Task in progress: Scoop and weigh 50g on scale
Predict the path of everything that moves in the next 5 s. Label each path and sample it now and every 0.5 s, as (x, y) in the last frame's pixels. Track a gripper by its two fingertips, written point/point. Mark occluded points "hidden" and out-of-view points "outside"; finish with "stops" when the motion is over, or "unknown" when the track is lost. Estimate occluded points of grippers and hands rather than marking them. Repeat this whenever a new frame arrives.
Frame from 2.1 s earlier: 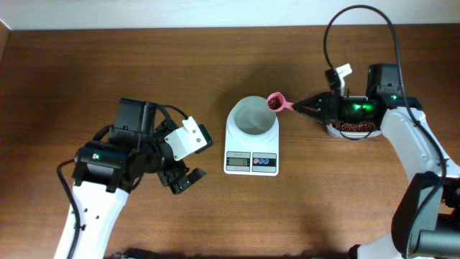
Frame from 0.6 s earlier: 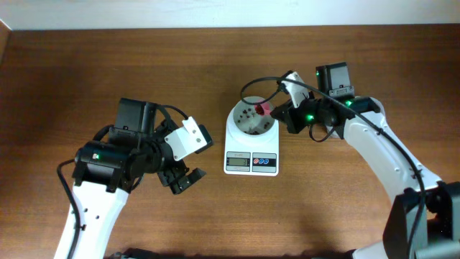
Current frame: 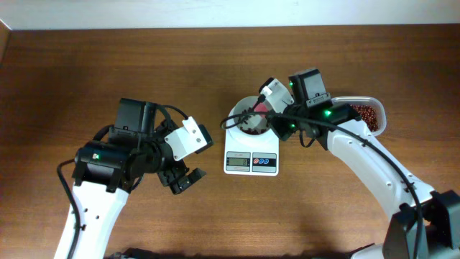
pink scoop: (264, 109) (311, 97) (359, 105) (367, 116) (370, 117) (367, 116) (361, 117) (355, 119) (356, 119) (373, 113) (357, 108)
robot's right gripper: (269, 116)/(269, 115) (311, 103)/(311, 103) (374, 111)/(374, 111) (377, 123)/(377, 123) (374, 119)/(374, 118) (371, 116)/(371, 116) (362, 120)/(362, 120) (353, 122)/(353, 122) (362, 123)/(362, 123) (382, 119)/(382, 119) (378, 115)/(378, 115)

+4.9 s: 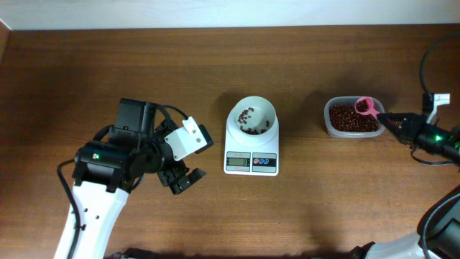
pink scoop: (369, 109) (322, 106) (283, 117) (278, 113) (271, 112) (268, 109) (268, 106) (268, 108) (262, 112) (264, 110) (267, 100)
robot's right gripper: (379, 116)/(379, 116) (335, 112)/(335, 112) (293, 122)/(293, 122) (292, 115)/(292, 115) (293, 114)/(293, 114) (281, 113)/(281, 113) (281, 110)/(281, 110) (281, 110)/(282, 110) (271, 116)/(271, 115) (271, 115)/(271, 114) (273, 111)/(273, 111)

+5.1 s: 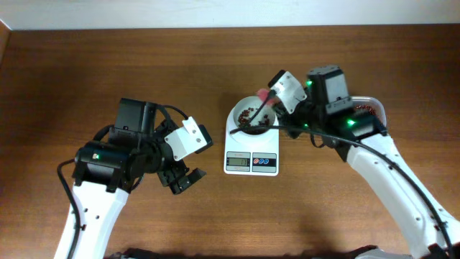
pink scoop: (268, 99) (350, 88) (374, 118) (364, 124) (359, 122) (354, 118) (352, 114) (361, 110) (370, 107) (343, 107) (302, 110)
robot's right gripper: (276, 106)/(277, 106) (356, 96)/(357, 96) (378, 123)/(379, 123) (369, 130)/(369, 130) (358, 128)/(358, 128) (348, 127)/(348, 127) (360, 119)/(360, 119) (378, 124)/(378, 124) (383, 117)/(383, 117) (365, 112)/(365, 112) (312, 117)/(312, 117)

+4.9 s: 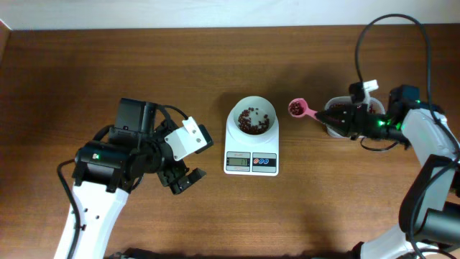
pink scoop: (303, 110) (293, 109) (274, 105) (265, 107) (261, 107) (264, 105) (265, 98) (323, 89) (339, 112) (363, 115) (369, 112)
robot's right gripper: (317, 116)/(317, 116) (311, 114)/(311, 114) (283, 111)/(283, 111) (275, 110)/(275, 110) (275, 111)/(275, 111) (284, 104)/(284, 104) (277, 105)/(277, 104) (332, 106)/(332, 106) (341, 122)/(342, 122) (371, 124)/(371, 124) (367, 115)/(367, 115)

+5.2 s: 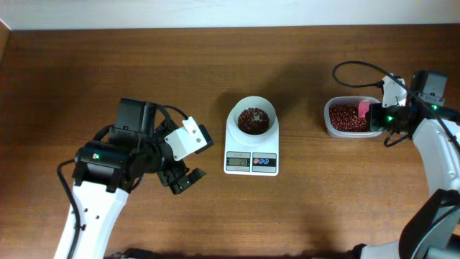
pink scoop: (367, 109) (362, 109) (350, 112) (347, 113) (351, 115) (358, 112) (363, 106) (358, 104) (354, 103) (304, 111) (270, 116)
robot's right gripper: (369, 115)/(369, 115) (363, 113)/(363, 113) (350, 115)/(350, 115) (346, 116)/(346, 116) (347, 121)/(347, 121) (368, 121)/(368, 121) (374, 117)/(374, 117) (372, 117)/(372, 117) (362, 111)/(362, 111) (299, 119)/(299, 119) (280, 119)/(281, 119)

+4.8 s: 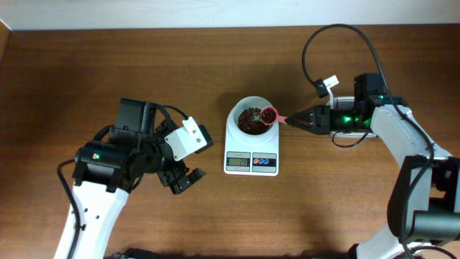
pink scoop: (274, 117) (263, 114) (265, 109) (263, 109) (266, 107) (264, 108) (325, 115) (355, 122) (346, 120) (346, 118) (359, 104)
robot's right gripper: (288, 120)/(288, 120) (274, 117)/(274, 116) (274, 112)/(274, 111) (268, 112)/(269, 112) (271, 112)/(272, 112) (269, 112)/(269, 112) (377, 98)/(377, 97) (357, 126)/(357, 126) (349, 123)/(349, 123) (353, 120)/(353, 120) (370, 110)/(370, 110)

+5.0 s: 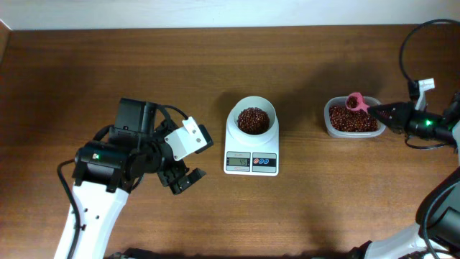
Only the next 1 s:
pink scoop: (359, 104) (320, 108) (280, 112)
robot's right gripper: (370, 110)/(370, 110) (324, 105)/(324, 105) (275, 116)/(275, 116)

